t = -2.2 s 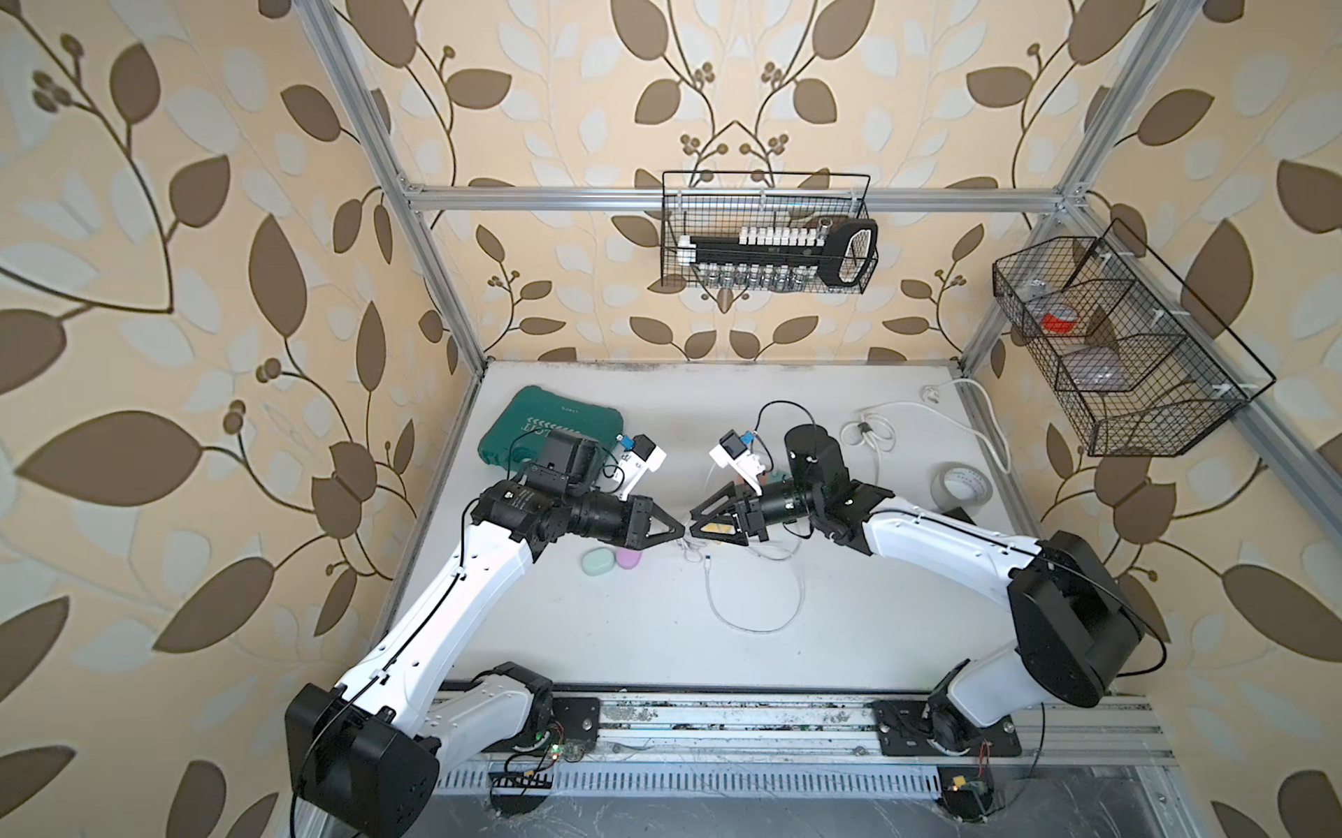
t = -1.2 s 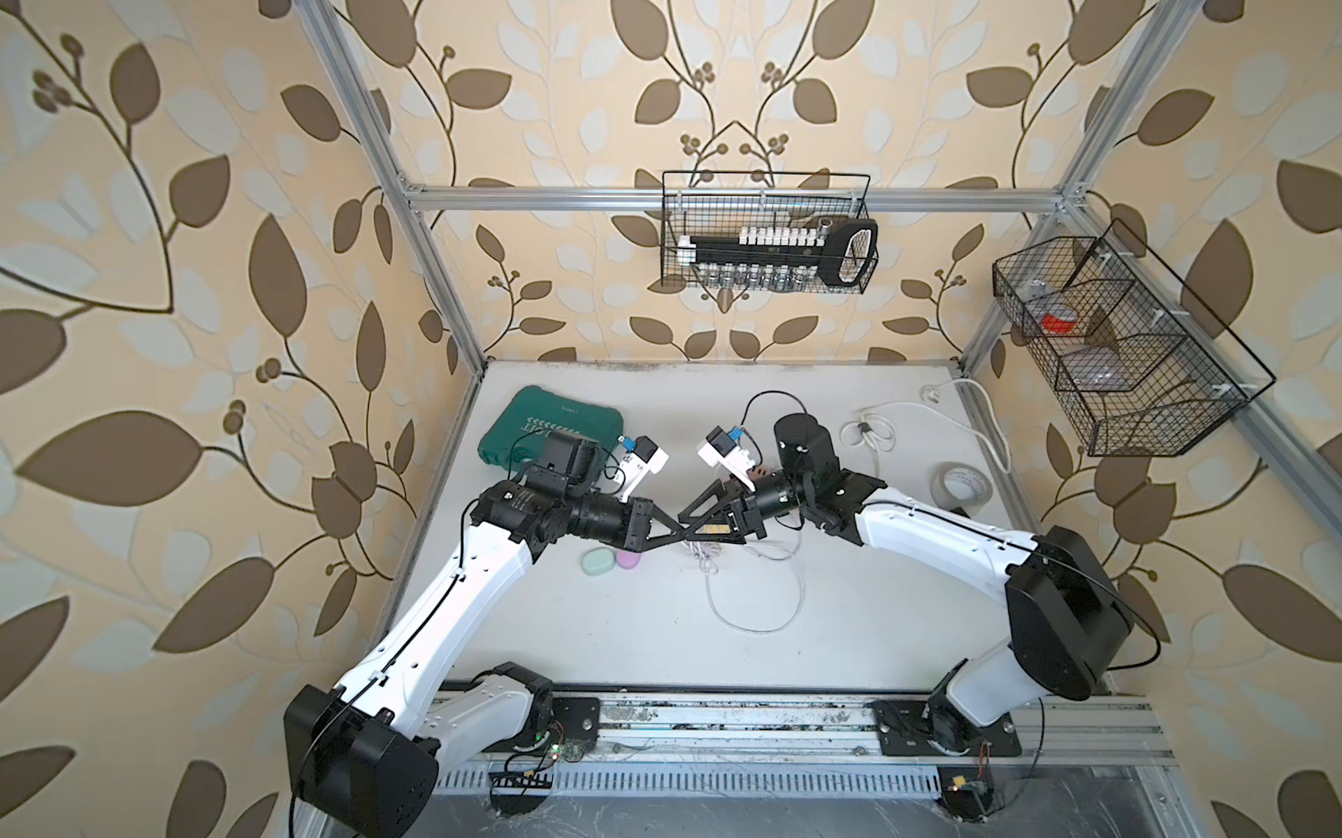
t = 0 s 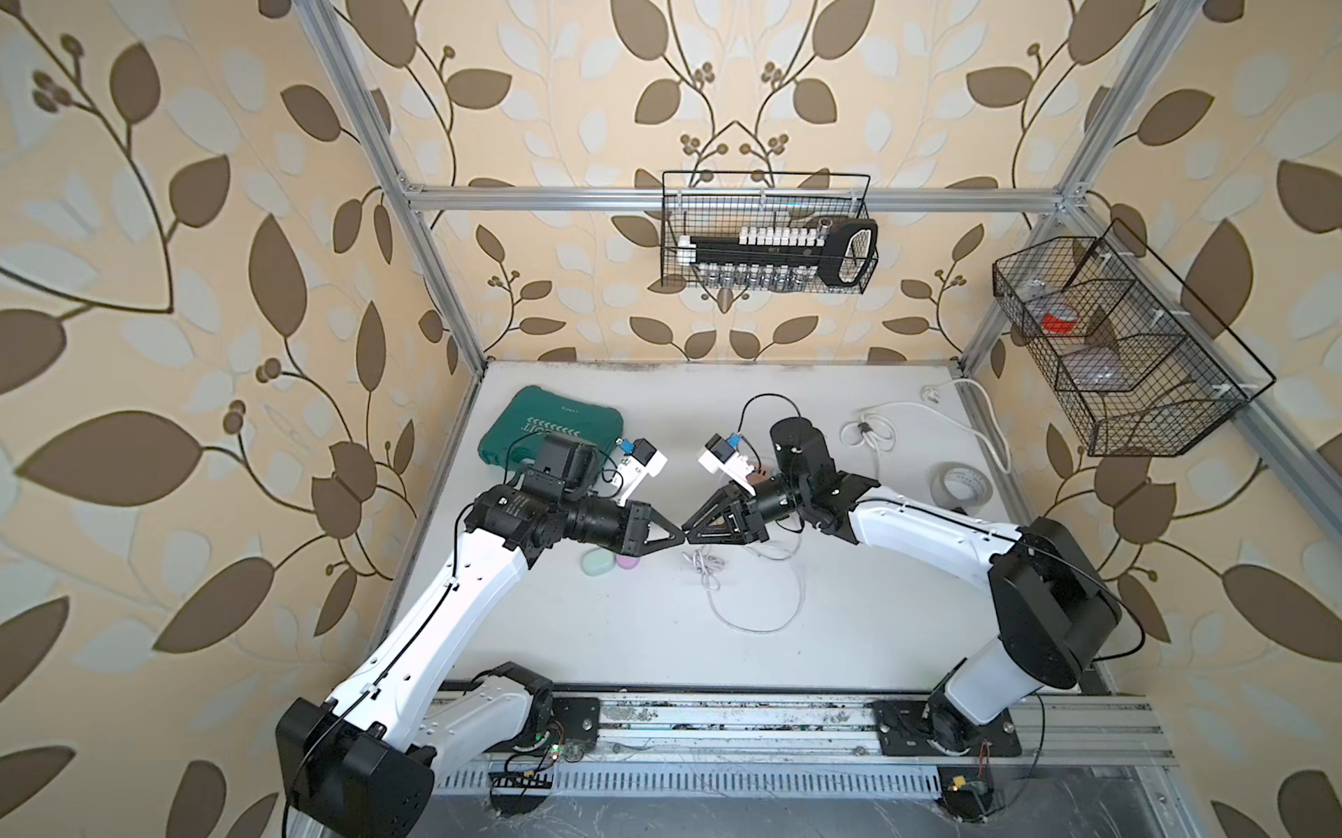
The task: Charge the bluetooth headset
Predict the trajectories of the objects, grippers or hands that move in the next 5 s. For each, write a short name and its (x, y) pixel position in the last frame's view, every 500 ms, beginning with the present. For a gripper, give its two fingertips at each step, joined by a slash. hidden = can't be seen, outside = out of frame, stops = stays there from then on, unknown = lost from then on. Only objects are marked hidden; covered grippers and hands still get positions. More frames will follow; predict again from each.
robot's left gripper: (680, 536)/(682, 536) (680, 535)/(682, 535) (672, 531)/(688, 535) (669, 523)/(673, 524) (673, 524)/(674, 524) (675, 527)/(676, 528) (670, 524)/(681, 527) (612, 518)/(652, 514) (592, 558)/(632, 525) (602, 565)/(634, 523) (605, 567)/(634, 526)

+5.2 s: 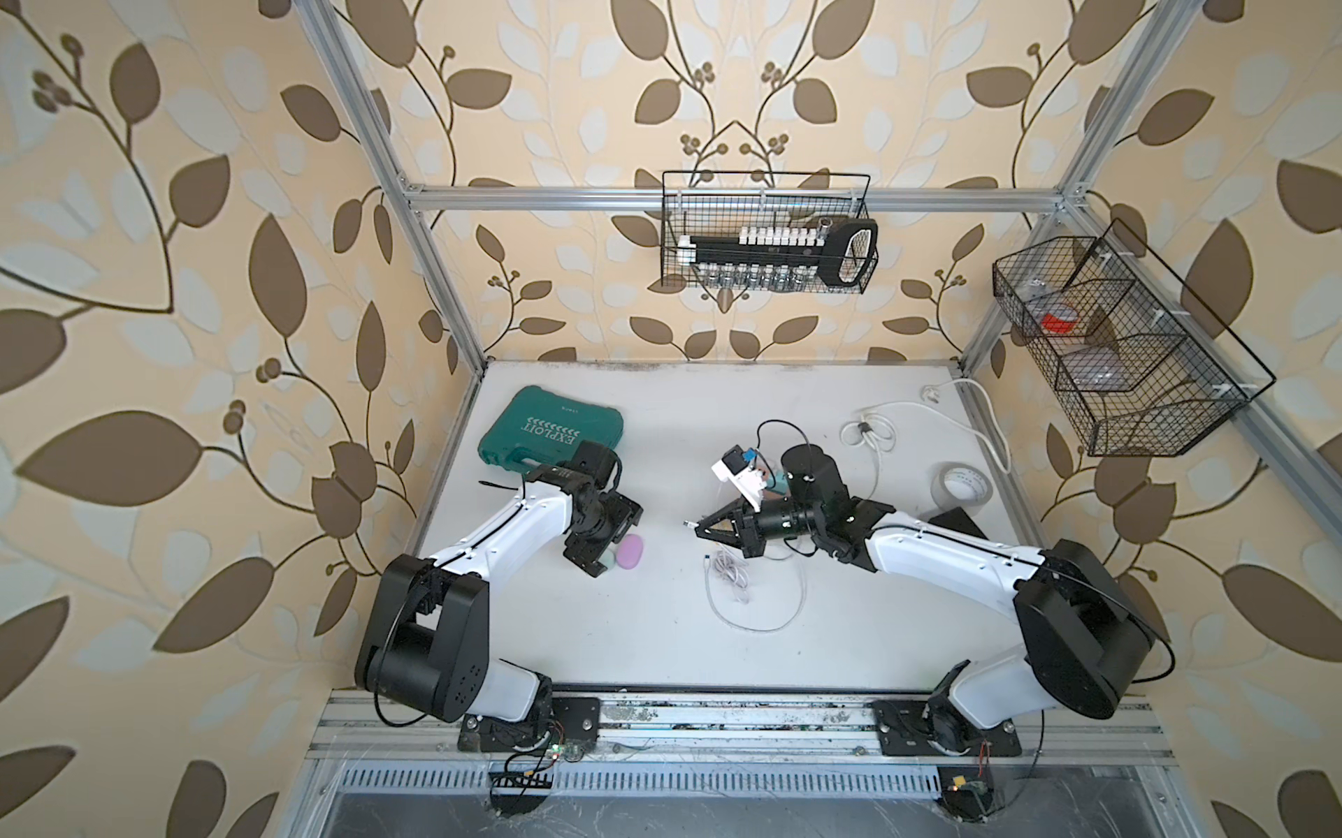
pink earbud case: (627, 553) (627, 553) (627, 553) (627, 553) (627, 553) (628, 550) (632, 531) (640, 510) stops
robot's left gripper: (606, 566)/(635, 525) (611, 574)/(639, 536) (613, 575)/(638, 539) (617, 576)/(639, 538) (622, 576)/(640, 539) (624, 572)/(638, 544) (625, 539)/(642, 509) (636, 519)/(653, 488) stops
robot's right gripper: (697, 531)/(698, 530) (696, 530)/(696, 529) (697, 532)/(697, 531) (697, 532)/(697, 531) (697, 531)/(698, 530) (700, 532)/(700, 531) (697, 541)/(698, 540) (681, 534)/(682, 533) (679, 523)/(680, 523) (670, 513)/(671, 513) (667, 509)/(668, 509)

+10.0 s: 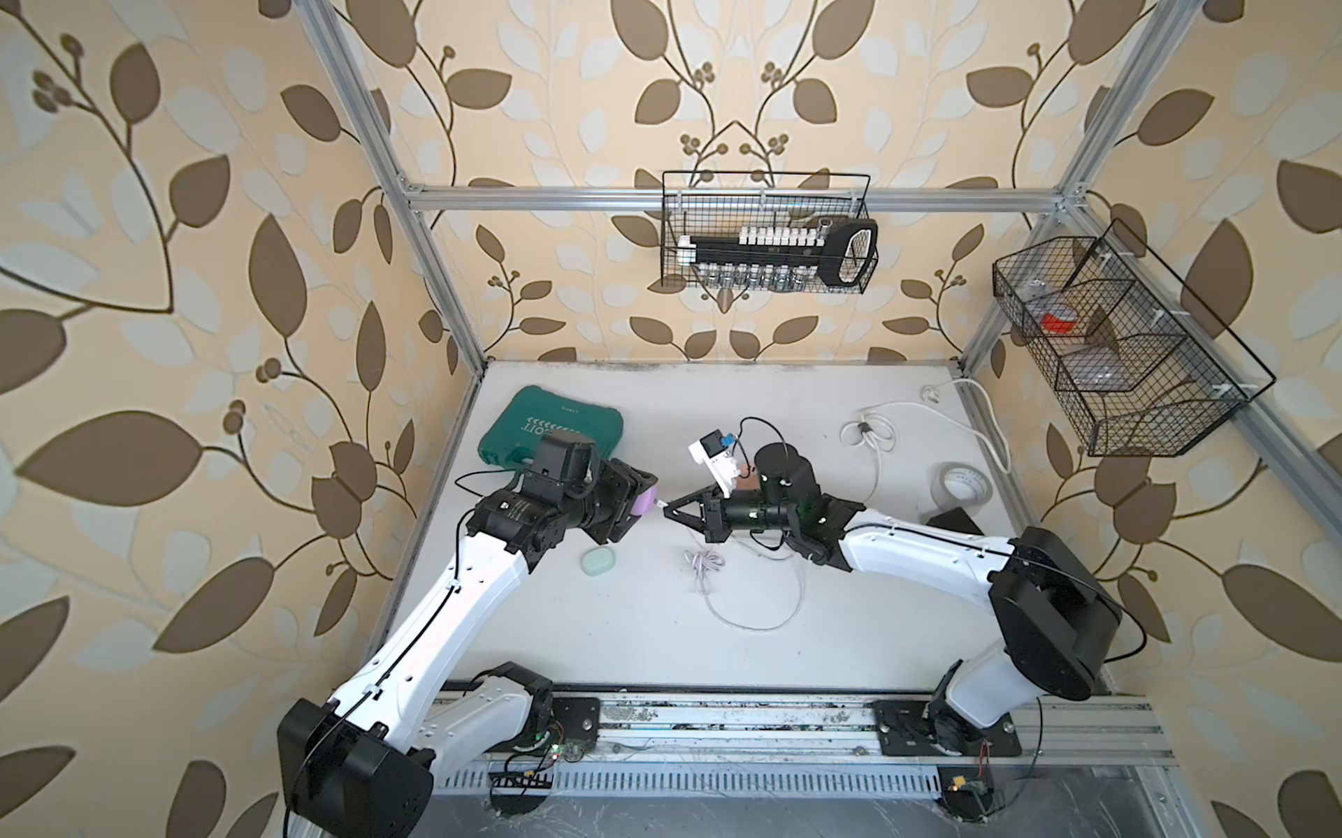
pink earbud case: (644, 501) (644, 501) (642, 499) (647, 498) (652, 497) (637, 487) (621, 477) (606, 467) (611, 481) (616, 494) (622, 494)
bundled lilac charging cable: (705, 559) (705, 559) (705, 557) (706, 558) (707, 559) (698, 553) (690, 547) (681, 541) (679, 530) (676, 520) (679, 517)
robot's left gripper: (640, 511)/(655, 480) (640, 512)/(656, 481) (640, 507)/(656, 478) (647, 502)/(662, 472) (651, 505)/(667, 476) (657, 507)/(673, 478) (644, 511)/(661, 483) (602, 477)/(622, 450) (600, 465)/(620, 439) (611, 506)/(631, 484) (612, 505)/(634, 486)
robot's right gripper: (665, 512)/(666, 511) (664, 511)/(664, 510) (662, 505)/(663, 504) (668, 498)/(668, 498) (672, 501)/(672, 501) (669, 503)/(673, 496) (693, 495)/(702, 482) (723, 510)/(733, 497) stops

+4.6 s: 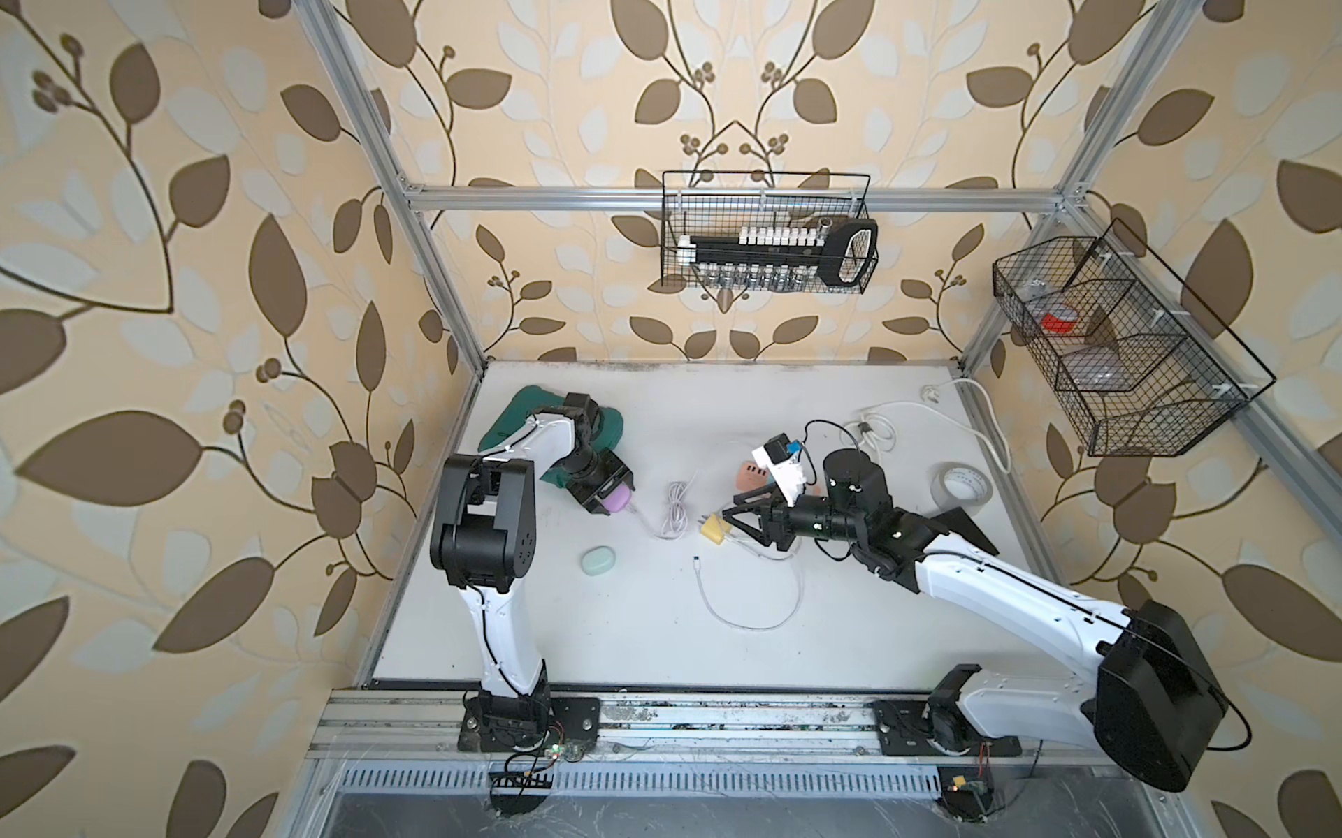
robot's left gripper: (611, 510)/(632, 489) (614, 505)/(637, 486) (621, 504)/(645, 486) (612, 510)/(652, 482) (596, 501)/(640, 468) (591, 540)/(634, 505) (592, 560)/(634, 526) (592, 560)/(634, 526) (593, 561)/(634, 526) (595, 558)/(635, 523) (623, 531)/(654, 504)
robot's right gripper: (724, 515)/(735, 502) (723, 514)/(734, 502) (724, 514)/(735, 502) (729, 514)/(740, 502) (741, 530)/(755, 518) (726, 573)/(743, 557) (713, 541)/(736, 523) (707, 539)/(729, 522) stops

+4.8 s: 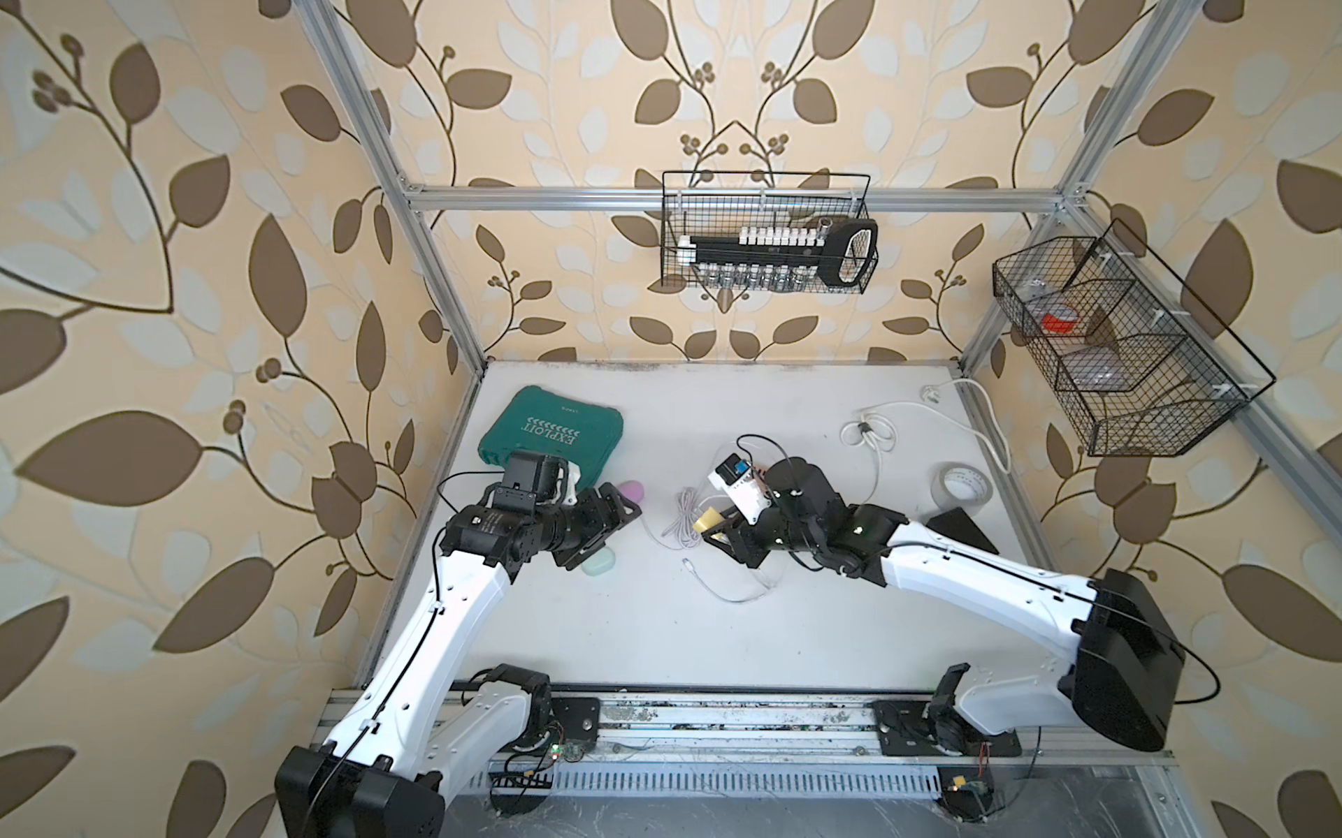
yellow charger plug: (709, 522) (705, 553) (698, 564) (695, 571) (694, 570) (694, 568) (694, 566) (717, 536) (713, 545) (711, 536) (713, 524)
looped white cable: (736, 570) (736, 578) (728, 589) (726, 597) (724, 602) (721, 605) (719, 608) (723, 602) stops
robot's left gripper: (605, 540)/(640, 511) (654, 530)/(686, 505) (664, 527)/(686, 510) (683, 529)/(707, 513) (687, 525)/(707, 512) (701, 539)/(708, 537) (693, 535)/(694, 535) (667, 523)/(695, 510) (687, 533)/(710, 519) (705, 538)/(713, 533) (706, 521)/(714, 517)
robot's right gripper: (705, 536)/(718, 521) (701, 569)/(709, 548) (702, 579)/(706, 561) (699, 587)/(701, 570) (698, 585)/(701, 568) (695, 583)/(698, 566) (696, 578)/(700, 561) (715, 548)/(724, 529) (707, 560)/(716, 538) (705, 551)/(714, 529) (730, 521)/(751, 496)

